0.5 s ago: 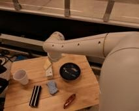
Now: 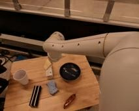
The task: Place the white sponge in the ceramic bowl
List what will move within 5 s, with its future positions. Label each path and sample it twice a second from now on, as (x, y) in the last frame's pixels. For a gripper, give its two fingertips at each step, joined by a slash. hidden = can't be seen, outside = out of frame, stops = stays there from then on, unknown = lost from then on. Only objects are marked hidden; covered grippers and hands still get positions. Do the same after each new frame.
robot's right gripper: (48, 70)/(63, 58) (48, 70)/(63, 58) (48, 70)/(63, 58) (48, 70)/(63, 58) (47, 74)/(62, 61) (47, 78)/(61, 65) (47, 82)/(61, 68) (46, 84)/(61, 71) (41, 84)/(54, 71) (40, 87)/(53, 73) (39, 88)/(52, 75)

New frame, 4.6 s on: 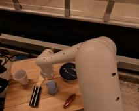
robot's right gripper: (40, 87)/(54, 74) (40, 89)/(53, 75) (43, 92)/(57, 79) (42, 92)/(56, 80) (43, 93)/(56, 82) (45, 93)/(56, 83) (45, 93)/(56, 83) (46, 92)/(55, 84) (50, 89)/(53, 86) (51, 88)/(52, 87) (51, 86)/(52, 85)

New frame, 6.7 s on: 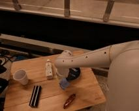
blue-grey sponge: (64, 83) (63, 83) (62, 84) (61, 85) (57, 87) stops
robot's right gripper: (60, 81)/(61, 80) (57, 84)/(63, 79) (55, 86)/(66, 77) (57, 80)/(63, 76) (62, 68)/(63, 67) (62, 73)/(65, 71) (61, 75)/(68, 70) (60, 76)/(69, 70) (61, 77)/(69, 71) (60, 78)/(69, 71) (53, 76)/(66, 68)

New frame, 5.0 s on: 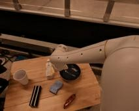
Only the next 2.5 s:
robot's right gripper: (53, 76)/(66, 68) (50, 80)/(65, 77) (50, 78)/(65, 79) (50, 83)/(65, 79) (52, 86)/(66, 83) (51, 87)/(66, 83)

